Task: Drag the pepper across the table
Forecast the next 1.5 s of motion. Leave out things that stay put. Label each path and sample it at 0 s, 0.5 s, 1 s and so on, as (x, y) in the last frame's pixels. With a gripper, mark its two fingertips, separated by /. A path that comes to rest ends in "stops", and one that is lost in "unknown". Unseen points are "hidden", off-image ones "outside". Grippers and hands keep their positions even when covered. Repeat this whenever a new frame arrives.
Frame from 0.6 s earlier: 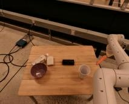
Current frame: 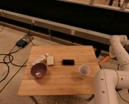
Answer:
robot's right gripper: (112, 58)/(112, 59) (114, 58)/(117, 62) stops

